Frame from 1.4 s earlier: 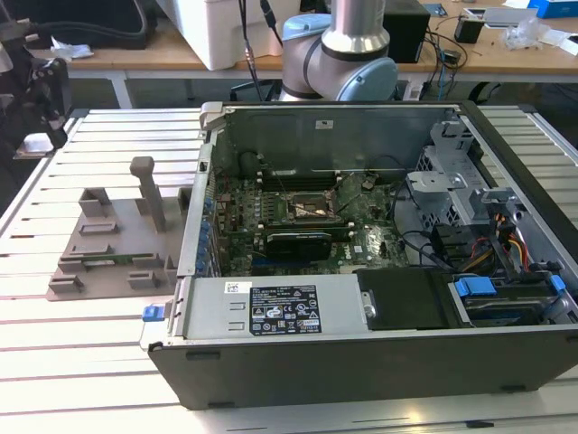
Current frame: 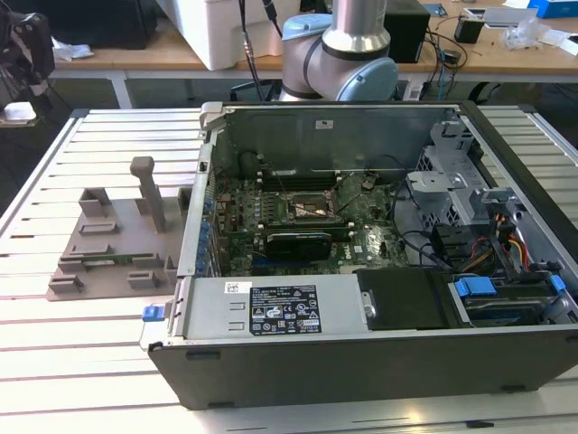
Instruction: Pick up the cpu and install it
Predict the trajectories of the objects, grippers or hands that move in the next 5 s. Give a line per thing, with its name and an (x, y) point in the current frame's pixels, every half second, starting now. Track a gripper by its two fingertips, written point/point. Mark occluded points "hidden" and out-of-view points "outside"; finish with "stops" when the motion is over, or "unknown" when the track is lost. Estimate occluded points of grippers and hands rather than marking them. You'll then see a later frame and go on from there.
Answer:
square silver CPU chip: (17, 114) (44, 114) (71, 113) (98, 113) (126, 114) (156, 116) (185, 119) (214, 121) (245, 128) (260, 134) (269, 138)
gripper: (42, 114)/(2, 116) (48, 113)/(7, 115) (72, 113)/(32, 115) (109, 113)/(69, 115) (160, 113)/(121, 115) (191, 113)/(153, 115) (216, 113)/(179, 115) (244, 120)/(208, 122) (265, 130)/(230, 132) (277, 135)/(243, 137) (288, 140)/(254, 142)

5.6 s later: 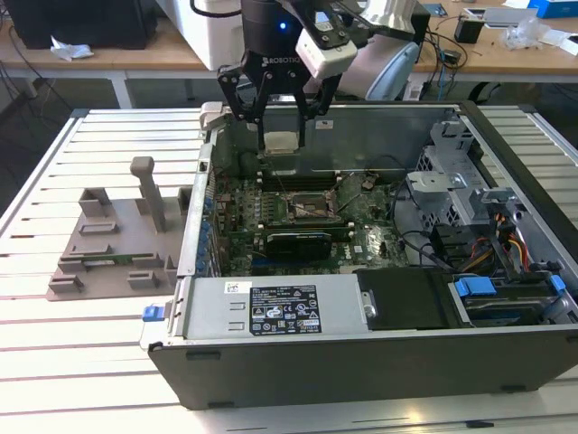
square silver CPU chip: (281, 144) (287, 148) (294, 153) (300, 157) (305, 161) (306, 164) (307, 167) (307, 169) stops
gripper: (299, 145)/(265, 147) (309, 151)/(277, 153) (315, 156)/(284, 158) (319, 157)/(288, 159) (320, 163)/(290, 165) (321, 170)/(292, 172) stops

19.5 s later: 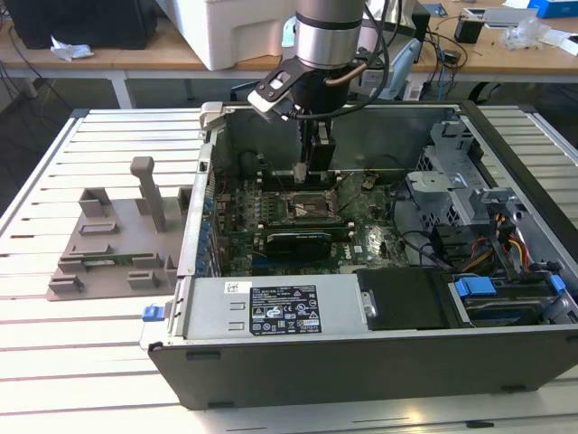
gripper: (311, 183)/(307, 165) (311, 184)/(307, 166) (311, 186)/(307, 168) (311, 187)/(307, 169) (311, 189)/(307, 170) (312, 189)/(308, 171) (312, 190)/(308, 172) (312, 192)/(308, 174) stops

